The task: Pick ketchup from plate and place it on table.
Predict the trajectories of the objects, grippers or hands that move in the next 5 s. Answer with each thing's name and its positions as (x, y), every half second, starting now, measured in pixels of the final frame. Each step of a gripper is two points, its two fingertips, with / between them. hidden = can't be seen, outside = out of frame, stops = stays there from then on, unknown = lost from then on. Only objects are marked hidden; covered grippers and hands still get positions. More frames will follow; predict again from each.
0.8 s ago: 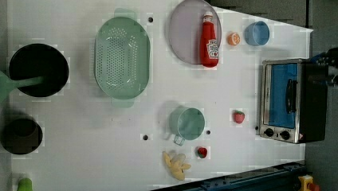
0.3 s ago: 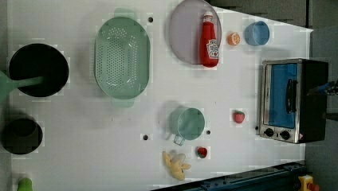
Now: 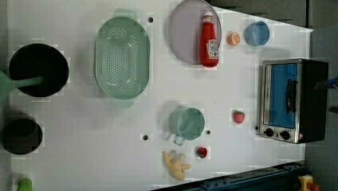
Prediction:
red ketchup bottle: (209, 42) (209, 42) (209, 42) (209, 42) (209, 42) (209, 42) (209, 41) (221, 40) (233, 40) (246, 48) (262, 72)
robot gripper: (315, 87)/(329, 109) (284, 76)/(300, 94) (253, 67)/(271, 80) (228, 60)/(246, 68) (212, 53)/(230, 59) (202, 51)/(220, 54) (193, 51)/(211, 52) (204, 51)/(222, 52) (217, 51)/(236, 52) (230, 59)/(249, 60) (244, 81)/(261, 82)

